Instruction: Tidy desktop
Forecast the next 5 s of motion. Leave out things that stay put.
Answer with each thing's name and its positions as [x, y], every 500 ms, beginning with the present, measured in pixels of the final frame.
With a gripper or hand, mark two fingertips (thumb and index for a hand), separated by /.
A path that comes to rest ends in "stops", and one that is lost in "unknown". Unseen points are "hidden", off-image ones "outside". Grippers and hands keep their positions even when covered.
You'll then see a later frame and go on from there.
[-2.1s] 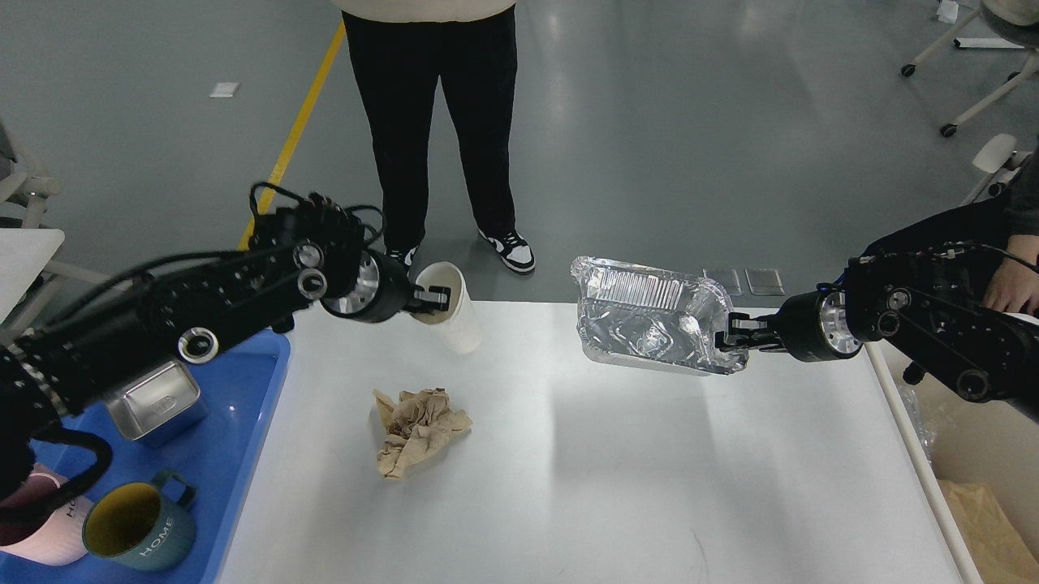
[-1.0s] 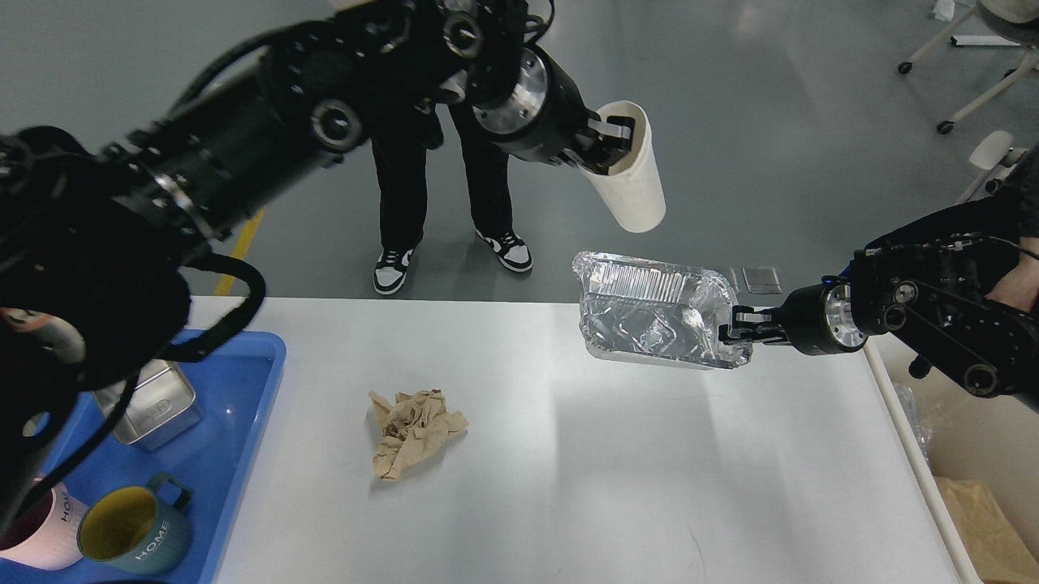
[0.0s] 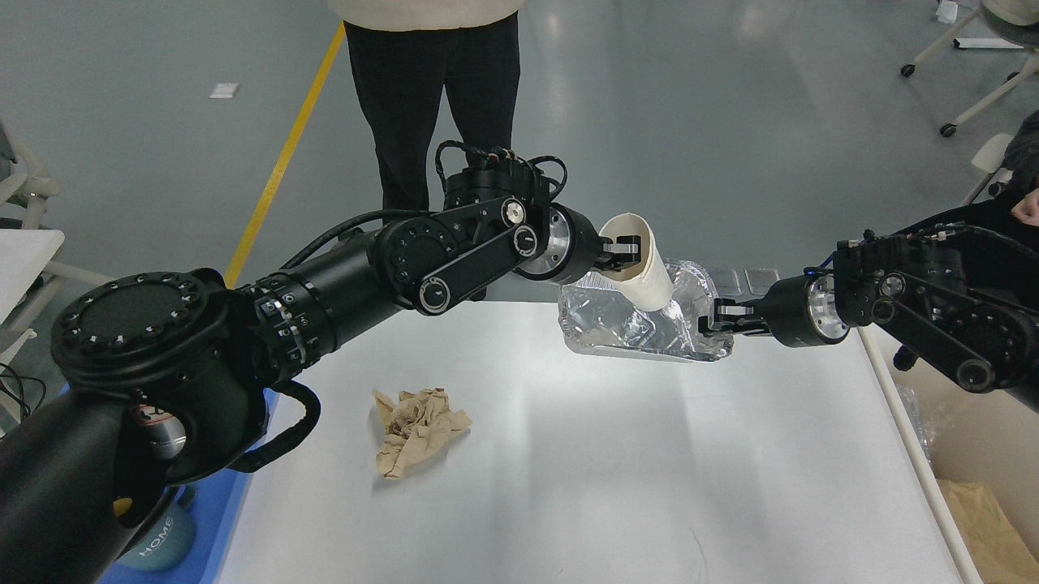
white paper cup: [636, 263] [630, 279] [639, 290] [676, 315] [689, 322] [688, 326] [684, 324] [679, 323] [675, 328] stops
aluminium foil tray: [643, 311] [617, 307] [628, 308] [674, 324] [680, 335] [679, 339] [675, 337] [671, 337] [665, 342] stops
standing person's left hand (image left): outside outside outside outside outside outside outside [213, 13]/[224, 23] [357, 65]/[347, 73] [369, 71]/[360, 76] [366, 78]/[356, 81]
standing person's right hand (image right): outside outside outside outside outside outside outside outside [517, 40]/[519, 51] [503, 61]/[512, 65] [500, 63]/[510, 68]
robot's left gripper: [616, 255]/[613, 255] [629, 261]/[591, 265] [641, 231]/[577, 242] [479, 111]/[424, 144] [301, 209]/[246, 235] [156, 203]/[97, 237] [133, 257]/[78, 299] [131, 261]/[95, 304] [350, 364]/[300, 383] [429, 403]/[379, 413] [444, 408]/[406, 415]
robot's right gripper: [693, 320]/[693, 320] [667, 317]/[667, 317] [683, 319]/[683, 319] [734, 340]/[734, 340] [738, 354]/[738, 354] [734, 356]/[734, 356] [730, 355]/[730, 355] [725, 354]/[725, 354] [714, 355]/[714, 355] stops

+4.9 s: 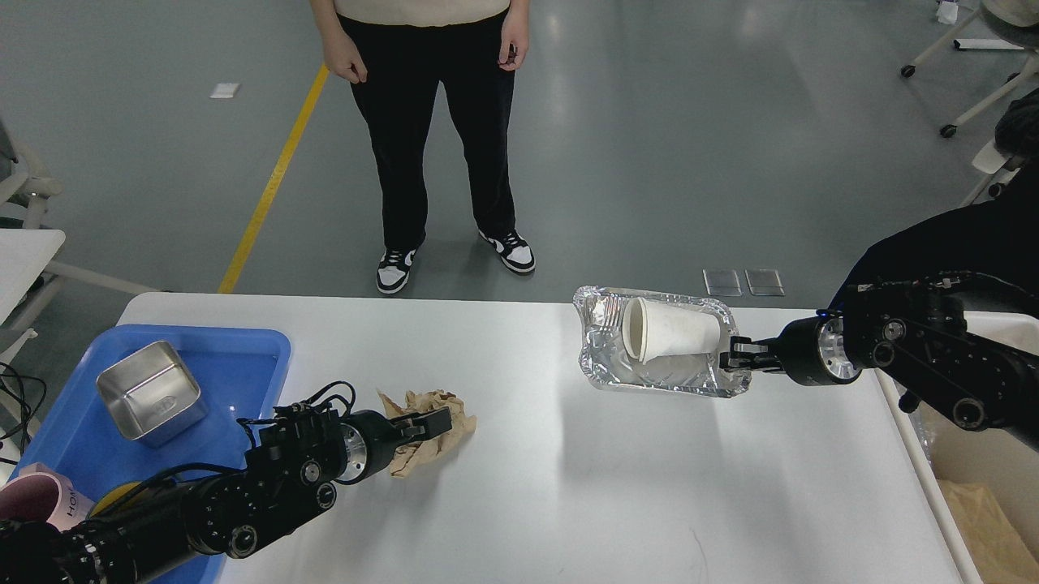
white paper cup: [670, 329] [669, 327] [667, 324] [666, 321] [667, 319] [666, 315] [666, 310] [666, 316] [668, 316] [677, 313] [683, 309]
crumpled brown paper: [424, 430] [385, 377] [343, 319] [265, 197] [415, 103] [600, 241] [613, 305] [620, 342] [619, 342] [628, 337] [633, 334]
robot's left gripper: [442, 408]/[401, 416] [430, 419]/[430, 419] [344, 278]/[344, 278] [278, 173]/[277, 173] [443, 70]/[441, 70] [614, 223]/[612, 223] [640, 292]/[606, 289] [658, 279]/[594, 278] [657, 231]/[592, 238] [478, 116]/[420, 140] [292, 122]/[274, 173]
robot's right gripper: [716, 355]/[716, 355] [713, 350]/[713, 350] [712, 349]/[712, 349] [712, 346]/[712, 346] [713, 346]/[713, 346] [711, 339]/[711, 339] [708, 334]/[708, 334] [707, 335]/[707, 335] [710, 334]/[710, 334] [719, 334]/[719, 334] [724, 332]/[724, 332]

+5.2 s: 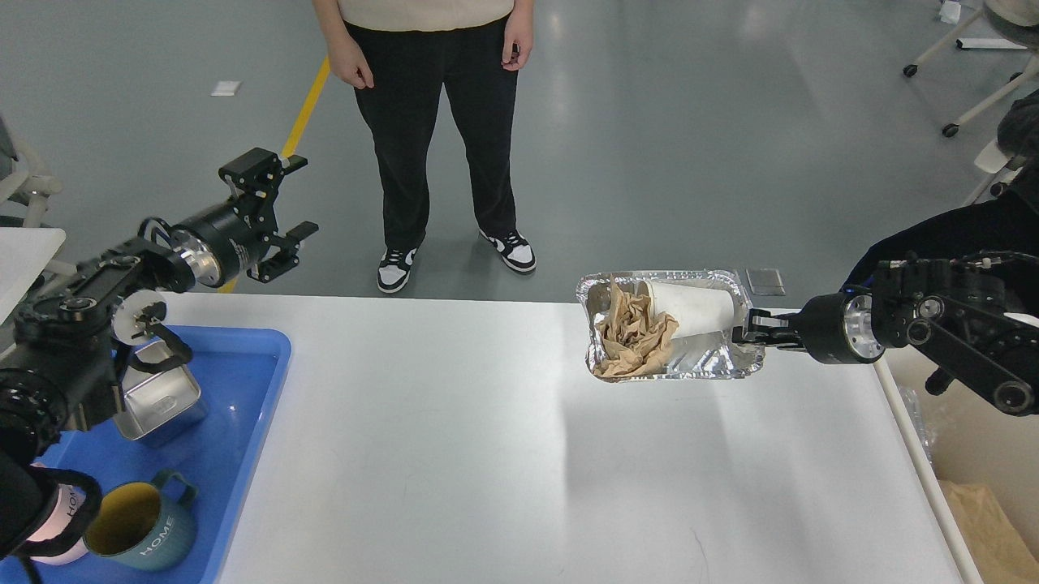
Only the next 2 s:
white paper cup: [685, 308] [785, 290] [869, 276] hidden hidden
aluminium foil tray: [670, 326] [765, 302] [914, 310] [1037, 387] [1037, 438]
crumpled brown paper: [635, 333] [722, 298] [881, 291] [1028, 354] [1011, 401]
standing person's left hand (image left): [372, 84]/[362, 88] [371, 87]/[361, 90] [390, 88]/[379, 91] [433, 88]/[423, 91] [466, 91]/[455, 94]
standing person's right hand (image right): [503, 63]/[513, 70] [503, 64]/[512, 71] [520, 64]/[530, 71] [556, 62]/[565, 69] [580, 63]/[588, 68]
robot's left gripper: [302, 161]/[312, 220] [331, 199]/[369, 252] [331, 224]/[368, 276] [347, 247]/[383, 298] [349, 248]/[384, 300]
robot's right gripper: [728, 330]/[728, 330] [766, 322]/[766, 322] [995, 323]/[995, 323] outside outside

